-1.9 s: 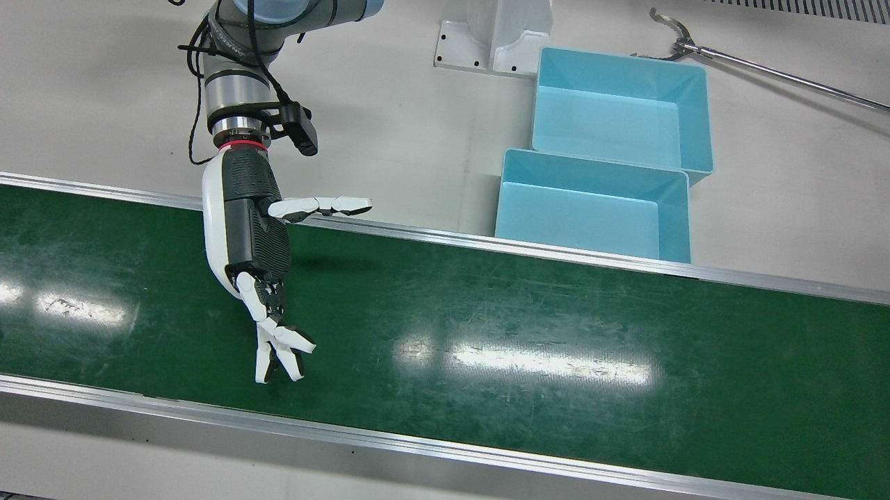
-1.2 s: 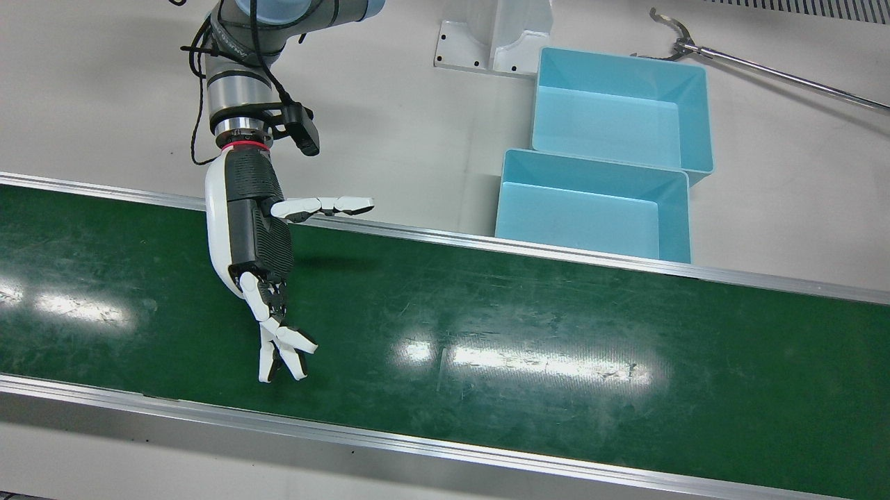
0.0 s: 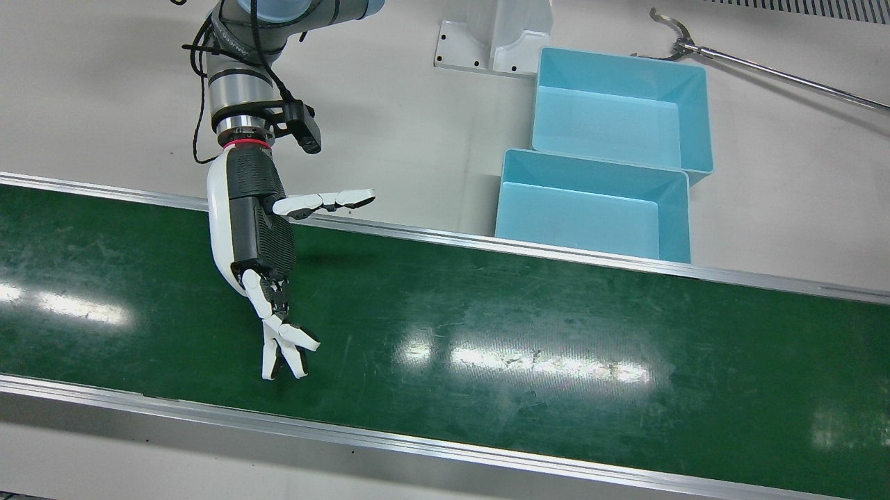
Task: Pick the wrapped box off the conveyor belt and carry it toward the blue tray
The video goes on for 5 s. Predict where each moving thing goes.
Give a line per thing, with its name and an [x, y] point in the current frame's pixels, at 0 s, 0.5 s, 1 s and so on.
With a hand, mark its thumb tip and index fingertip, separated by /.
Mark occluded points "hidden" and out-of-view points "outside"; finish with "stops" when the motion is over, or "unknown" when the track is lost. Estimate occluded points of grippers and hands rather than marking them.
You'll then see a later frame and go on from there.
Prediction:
plastic-wrapped white box: hidden [879, 407] [871, 403] [862, 399] [832, 391] [791, 383] [749, 374] [705, 368] [662, 361] [613, 354] [563, 346]
five-fingered robot hand: [374, 196]/[318, 346] [371, 190]/[313, 346] [370, 190]/[314, 346] [370, 192]/[316, 346] [375, 191]/[324, 343] [382, 189]/[335, 338] [382, 195]/[336, 342] [367, 220]/[314, 365] [351, 245]/[293, 389] [359, 245]/[301, 399] [375, 237]/[319, 406]

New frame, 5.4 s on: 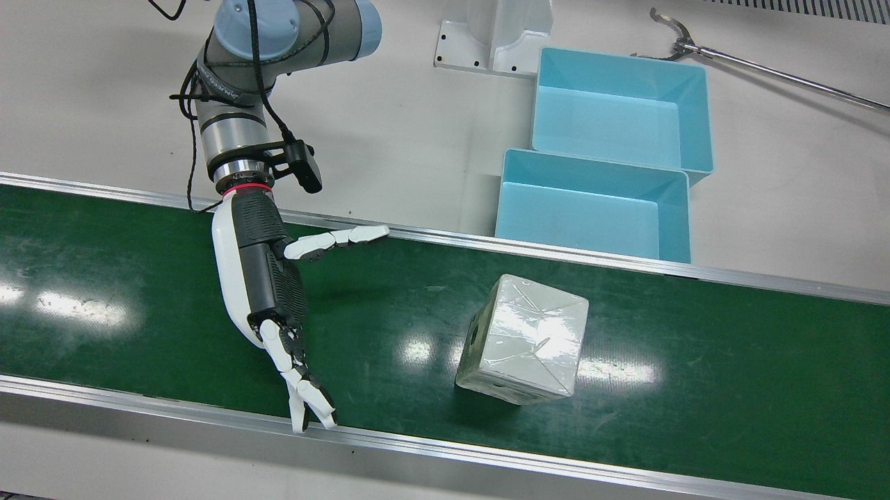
plastic-wrapped white box: [523, 340] [467, 332] [411, 324] [391, 305] [418, 274] [444, 242] [517, 203] [624, 161] [656, 148] [671, 164] [657, 231]
five-fingered robot hand: [388, 231]/[334, 411] [390, 237]/[336, 412] [392, 244]/[338, 412] [409, 233]/[358, 395] [445, 202]/[399, 355] [480, 170]/[440, 316] [546, 133]/[514, 272] [633, 97]/[614, 227] [653, 98]/[654, 210] [679, 92]/[698, 202] [714, 73]/[747, 211]

